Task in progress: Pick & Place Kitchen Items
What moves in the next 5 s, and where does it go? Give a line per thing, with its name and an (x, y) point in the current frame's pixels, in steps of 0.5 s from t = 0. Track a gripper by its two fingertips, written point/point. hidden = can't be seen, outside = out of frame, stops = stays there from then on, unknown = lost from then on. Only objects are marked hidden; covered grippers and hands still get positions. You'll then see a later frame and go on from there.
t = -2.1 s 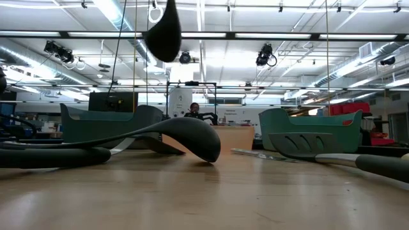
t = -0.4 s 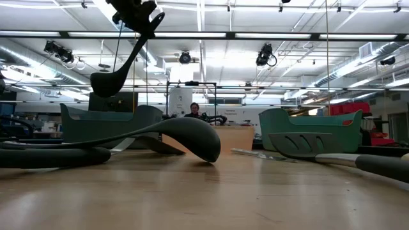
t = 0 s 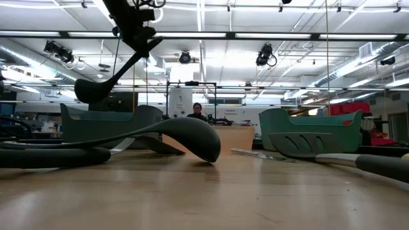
black ladle: (112, 77) (113, 89) (115, 91) (109, 102) (111, 107) (112, 112) (114, 116) hidden hidden hidden hidden
robot's left gripper: (144, 56)/(147, 57) (148, 71)/(150, 72) (149, 72)/(152, 74) (144, 87)/(146, 89) (145, 84)/(147, 86) (144, 88)/(147, 90) (141, 94)/(143, 96) (140, 94)/(144, 97) (138, 92)/(145, 98) (148, 82)/(154, 87) (160, 59)/(165, 60)

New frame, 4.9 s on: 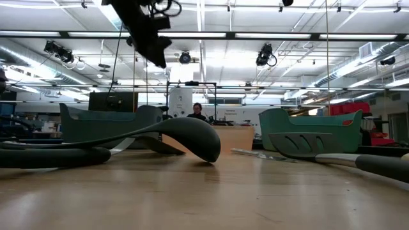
robot's left gripper: (158, 64)/(164, 66) (168, 42)/(171, 41) (175, 29)/(175, 28) (175, 17)/(175, 17) outside outside outside outside outside outside outside
robot's right gripper: outside outside outside outside outside outside outside outside (296, 6)/(295, 7) (319, 41)/(313, 44) (358, 50)/(326, 57)

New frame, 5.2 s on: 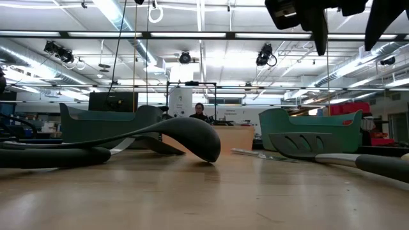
slotted spatula with steel neck: (340, 157) (340, 157) (340, 157) (340, 157) (340, 157) (340, 157) (340, 157) (340, 157) (340, 157) (341, 157) (350, 157)
robot's right gripper: (365, 51)/(320, 57) (378, 60)/(323, 65) (388, 90)/(335, 91) (381, 72)/(328, 75) (396, 69)/(340, 77) (364, 112)/(312, 110) (407, 138)/(341, 133) outside/(347, 169) outside/(356, 173) (402, 179)/(362, 174) (403, 178)/(369, 175)

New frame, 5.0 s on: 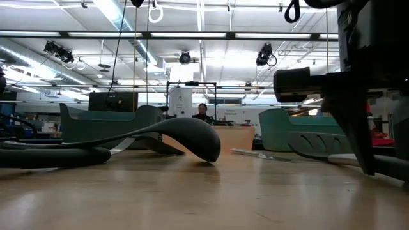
slotted spatula with steel neck: (350, 157) (355, 157) (358, 148) (349, 118) (346, 93) (346, 73) (338, 56) (318, 55) (303, 49) (291, 43) (291, 40)
robot's right gripper: (403, 178)/(369, 175) (404, 178)/(374, 175) (403, 172)/(374, 169) (370, 111)/(343, 111) (357, 94)/(333, 95) (349, 33)/(328, 37) outside/(307, 2) outside outside outside outside/(265, 2)

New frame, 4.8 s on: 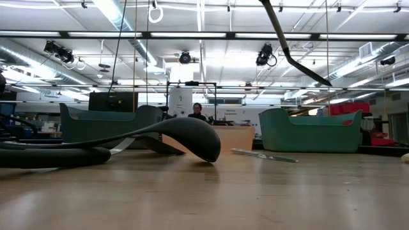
slotted spatula with steel neck: (288, 41) (295, 38) (300, 33) (307, 20) (311, 20) (312, 28) (310, 42) (303, 55) (297, 64) (298, 76) (299, 83)
robot's right gripper: outside/(259, 0) (273, 2)/(273, 4) outside outside outside (291, 4)/(293, 5) (292, 17)/(295, 17) (285, 32)/(288, 33) (280, 36)/(283, 37) (282, 49)/(284, 50) (285, 63)/(287, 63)

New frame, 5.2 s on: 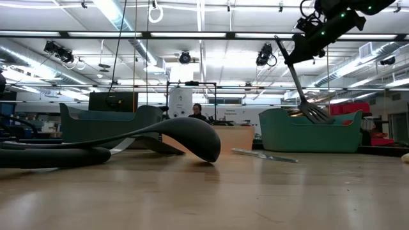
slotted spatula with steel neck: (300, 85) (296, 80) (300, 69) (290, 85) (284, 99) (283, 106) (282, 108) (280, 111) (273, 118) stops
robot's right gripper: (285, 62)/(287, 63) (283, 55)/(286, 56) (288, 45)/(291, 46) (277, 66)/(280, 66) (269, 77)/(272, 78) (267, 86)/(270, 87) (267, 93)/(270, 94) (267, 94)/(271, 95) (266, 95)/(274, 96) (267, 75)/(274, 77) (269, 53)/(276, 56)

